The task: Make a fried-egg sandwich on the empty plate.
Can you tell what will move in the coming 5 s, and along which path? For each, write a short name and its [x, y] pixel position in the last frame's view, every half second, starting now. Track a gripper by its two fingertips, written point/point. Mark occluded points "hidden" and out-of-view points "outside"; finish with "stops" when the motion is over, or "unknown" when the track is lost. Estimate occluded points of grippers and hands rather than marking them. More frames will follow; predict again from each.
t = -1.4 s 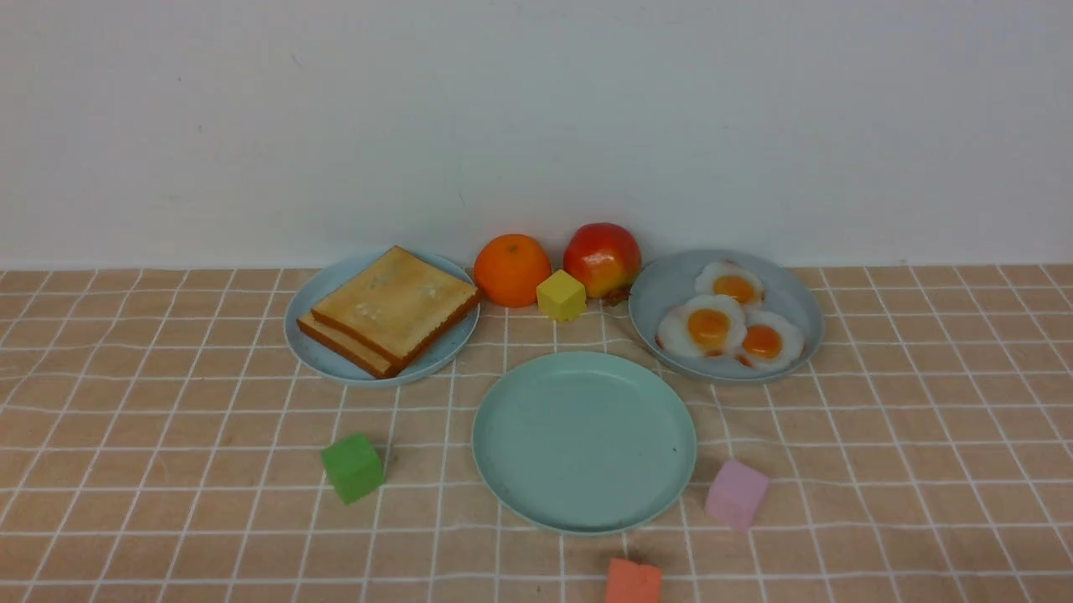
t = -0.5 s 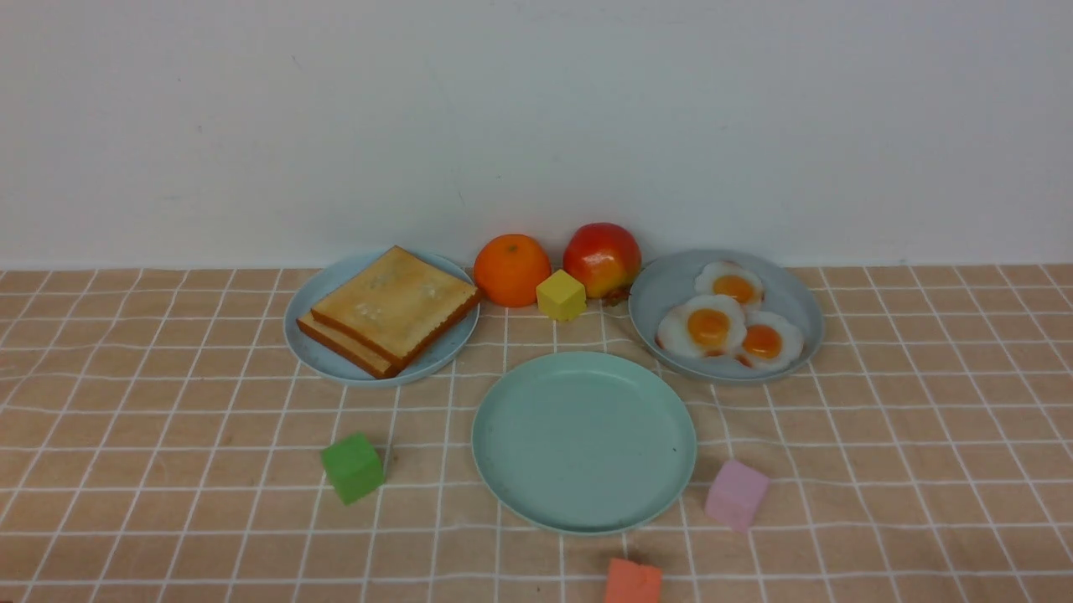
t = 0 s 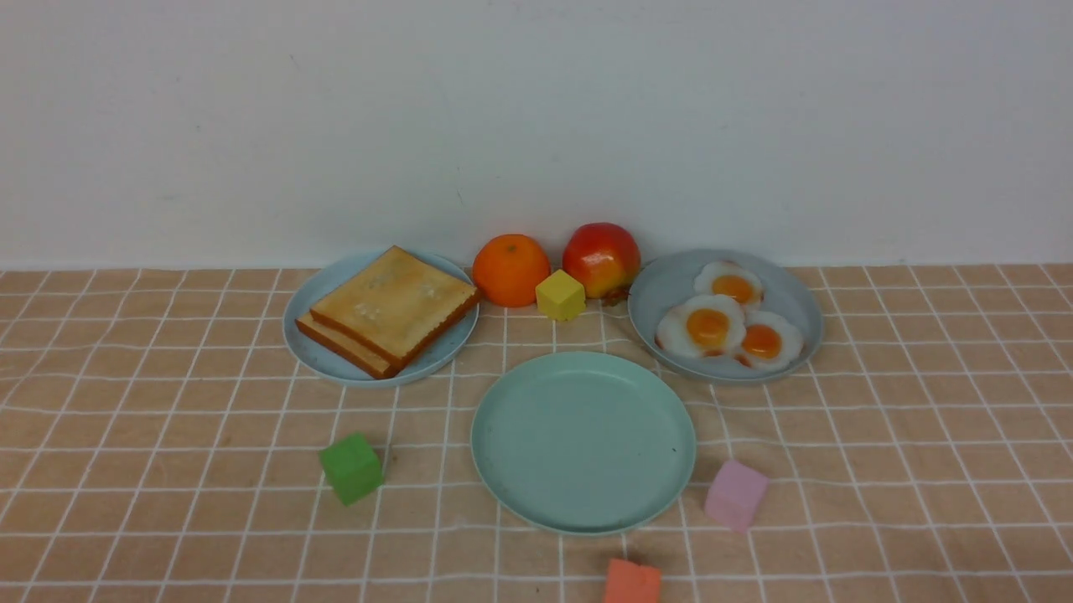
toast slice: [394, 307] [394, 307] [394, 307] [394, 307] [394, 307] [394, 307] [394, 307] [387, 303] [527, 341] [587, 426] [587, 437]
robot's left gripper: outside [24, 537]/[24, 537] [196, 565]/[196, 565] [275, 410]/[275, 410] [392, 315]/[392, 315] [389, 293]/[436, 322] [390, 323]/[428, 354] [393, 323]/[405, 333] [539, 390]/[548, 402] [584, 446]/[592, 460] [586, 391]/[630, 444]
robot's right gripper: outside outside outside outside outside outside outside outside outside outside [1009, 526]/[1065, 517]

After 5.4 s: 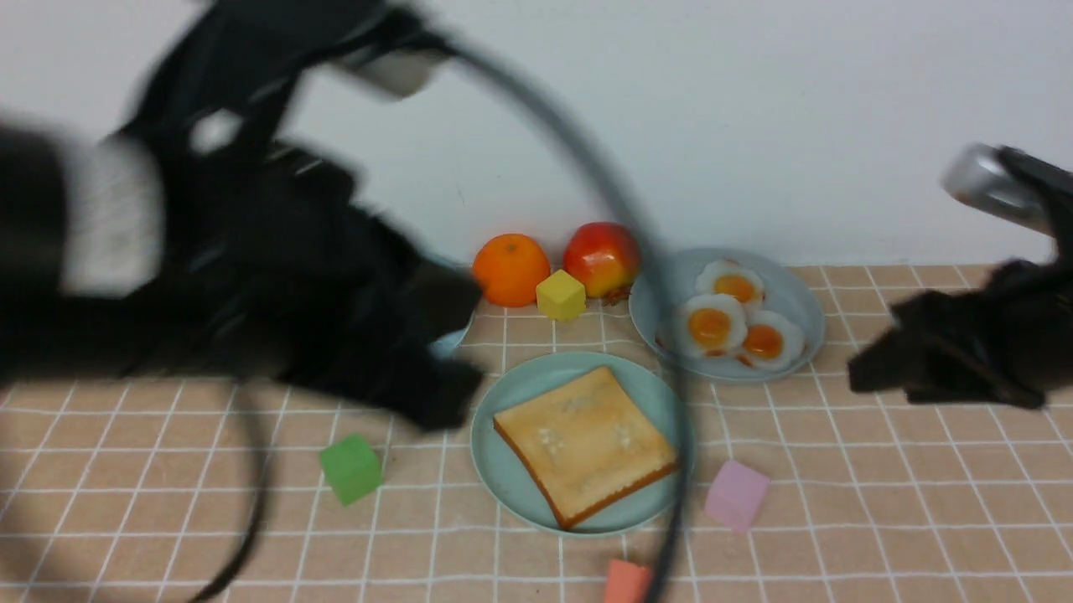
fried egg: [702, 327] [702, 327] [702, 327] [698, 328] [693, 330] [684, 334] [707, 288] [641, 361] [589, 433] [593, 447] [593, 447]
robot's left gripper: [466, 298]/[466, 298] [295, 376]/[295, 376] [300, 376]/[300, 376] [300, 375]/[300, 375] [300, 374]/[300, 374] [297, 370]/[297, 370] [287, 368]/[288, 368] [257, 390]/[259, 391] [252, 398]/[256, 400] [274, 450]/[280, 453] [405, 395]/[405, 395]
robot's right gripper: [857, 379]/[909, 389] [738, 287]/[777, 293] [718, 296]/[754, 299] [706, 302]/[740, 306] [705, 303]/[736, 308] [713, 315]/[725, 317] [741, 234]/[749, 235] [630, 374]/[638, 374] [617, 398]/[627, 400] [692, 384]/[738, 386] [929, 388]/[953, 386]

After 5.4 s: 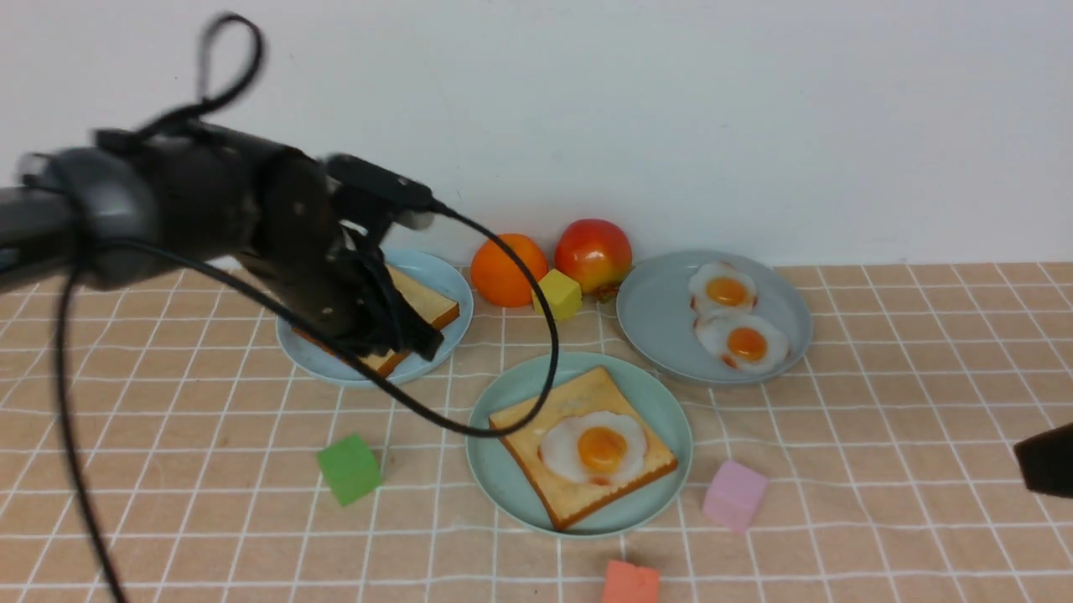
toast slice: [376, 318] [376, 318] [376, 318] [410, 322] [495, 333] [580, 343] [595, 412] [588, 433] stops
robot's left gripper: [378, 338]/[387, 343] [353, 324]/[390, 348] [363, 330]/[399, 354] [367, 350]/[395, 371] [387, 314]/[390, 317] [557, 379]/[560, 384] [583, 443]/[586, 448] [577, 481]/[580, 486] [570, 475]/[589, 504] [583, 411]/[611, 438] [315, 307]/[315, 307]
robot's right gripper: [1026, 466]/[1050, 460] [1040, 470]/[1068, 463] [1033, 473]/[1062, 466] [1032, 481]/[1063, 473] [1033, 482]/[1067, 472] outside outside outside outside outside outside

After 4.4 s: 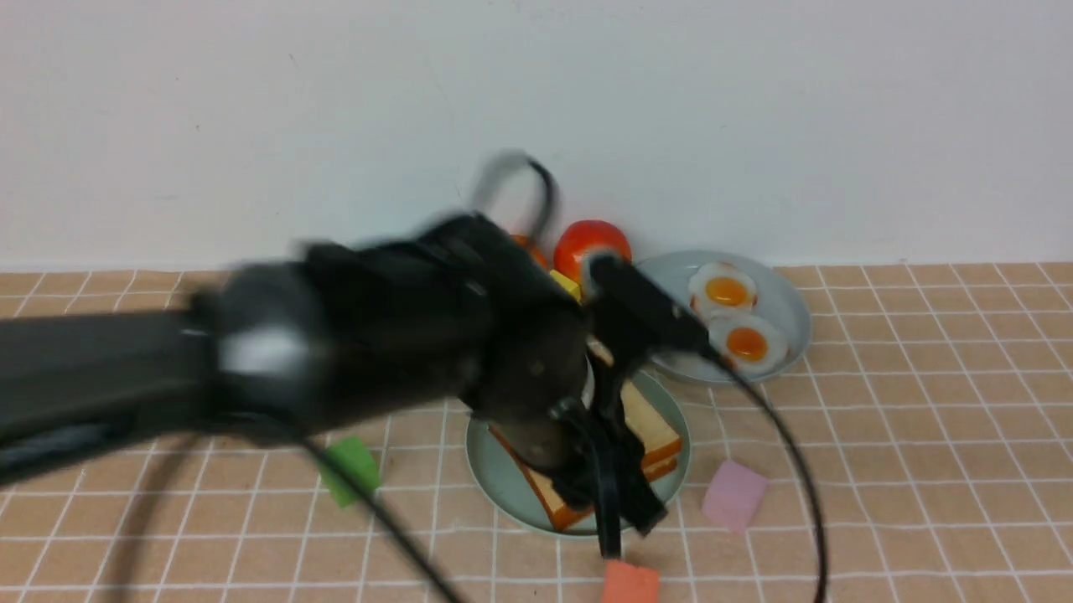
robot's left gripper: [573, 445]/[606, 482] [394, 238]/[394, 238] [314, 566]/[314, 566] outside outside outside outside outside outside outside outside

